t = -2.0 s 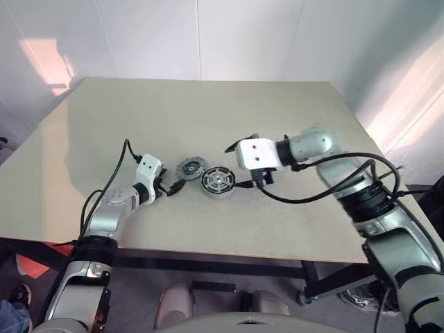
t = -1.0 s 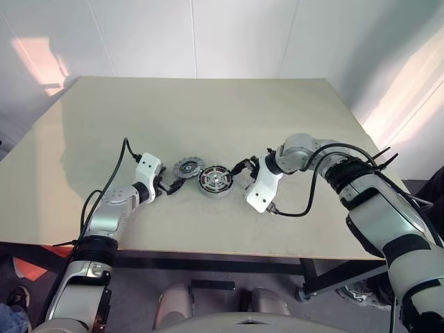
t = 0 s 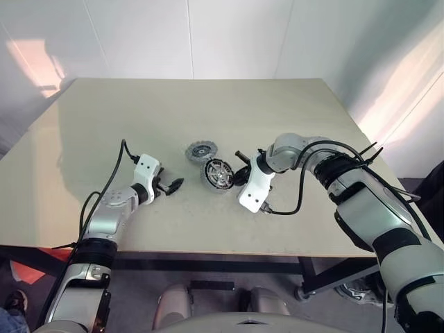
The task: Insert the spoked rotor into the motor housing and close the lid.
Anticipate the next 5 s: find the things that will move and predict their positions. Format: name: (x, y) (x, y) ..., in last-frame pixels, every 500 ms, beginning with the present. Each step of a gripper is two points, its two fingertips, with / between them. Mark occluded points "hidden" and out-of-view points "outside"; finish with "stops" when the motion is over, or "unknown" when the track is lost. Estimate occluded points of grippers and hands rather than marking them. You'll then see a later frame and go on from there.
round motor housing with spoked rotor: (217, 176) (223, 177) (223, 182) (211, 178) stops
grey round lid: (201, 151) (218, 155) (243, 161) (243, 170) (242, 173) (241, 176) (243, 176) stops
right gripper: (230, 180)/(234, 185) (231, 181)/(237, 188) (223, 195)/(228, 188) (199, 180)/(207, 183) (227, 159)/(236, 164) (255, 137)/(266, 145) (290, 164)/(301, 180) (280, 178)/(293, 199) (249, 199)/(261, 217) (244, 186)/(256, 204) (239, 173)/(252, 191)

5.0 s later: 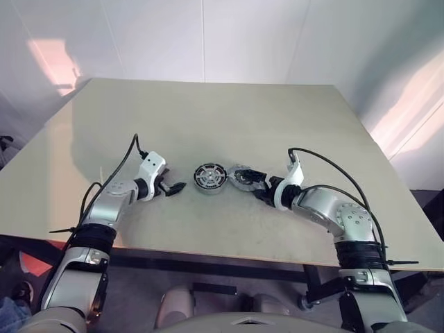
grey round lid: (243, 178) (231, 174) (216, 172) (210, 171) (210, 171) (210, 171) (211, 171) (212, 174) stops
left gripper: (186, 184)/(169, 169) (187, 182)/(169, 168) (186, 180)/(168, 167) (184, 178)/(165, 165) (187, 177)/(169, 165) (186, 177)/(168, 165) (180, 174)/(161, 162) (180, 172)/(162, 160) (181, 172)/(163, 161) (182, 172)/(164, 161) (190, 168)/(172, 159)
right gripper: (239, 173)/(252, 191) (228, 159)/(242, 176) (212, 149)/(227, 162) (209, 153)/(223, 158) (205, 171)/(223, 160) (200, 176)/(215, 162) (203, 177)/(217, 163) (203, 179)/(218, 165) (204, 181)/(220, 166) stops

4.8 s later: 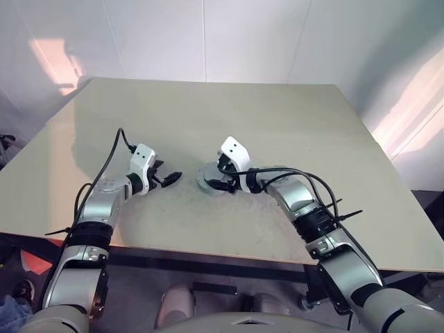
left gripper: (182, 173)/(164, 162) (202, 161)/(186, 155) (205, 165)/(192, 163) (201, 169)/(192, 174) (204, 169)/(196, 178) (207, 169)/(199, 179) (209, 169)/(200, 179) (208, 169)/(199, 179) (205, 167)/(196, 178) (199, 166)/(191, 176) (196, 165)/(189, 175)
right gripper: (205, 181)/(220, 166) (206, 182)/(220, 166) (206, 182)/(221, 166) (206, 182)/(221, 166) (206, 182)/(221, 166) (207, 182)/(223, 165) (216, 170)/(233, 157) (233, 169)/(250, 170) (229, 173)/(245, 183) (210, 173)/(227, 186) (208, 171)/(223, 183)

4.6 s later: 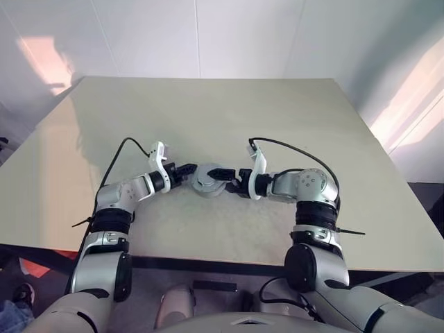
round motor housing with spoked rotor: (209, 182) (206, 179) (204, 177) (203, 175) (207, 161) (207, 142) (195, 131) (189, 129) (184, 132) (154, 138) (125, 148)
grey round lid: (209, 178) (206, 175) (204, 172) (203, 171) (206, 157) (206, 137) (195, 126) (189, 125) (184, 128) (154, 135) (125, 146)
left gripper: (197, 166)/(190, 176) (196, 165)/(189, 174) (194, 164)/(188, 173) (192, 163)/(186, 172) (183, 148)/(178, 155) (175, 130)/(171, 140) (179, 119)/(177, 138) (188, 115)/(185, 136) (186, 117)/(181, 135) (153, 124)/(153, 139) (123, 135)/(125, 147)
right gripper: (207, 173)/(224, 187) (208, 170)/(222, 182) (210, 166)/(221, 176) (211, 165)/(220, 174) (216, 152)/(224, 162) (217, 134)/(223, 145) (207, 123)/(213, 135) (201, 121)/(207, 134) (211, 116)/(218, 128) (225, 111)/(233, 123) (227, 113)/(235, 125)

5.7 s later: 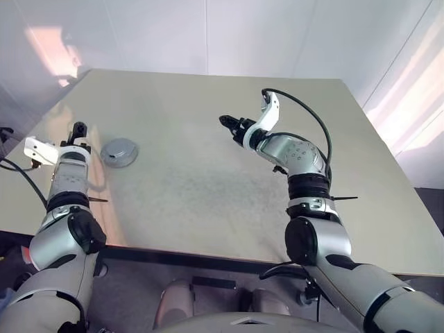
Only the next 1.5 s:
left gripper: (80, 123)/(82, 130) (191, 132)/(175, 127) (221, 150)/(203, 140) (225, 154)/(206, 142)
right gripper: (219, 118)/(230, 128) (263, 131)/(277, 127) (270, 142)/(284, 136) (270, 141)/(284, 134)

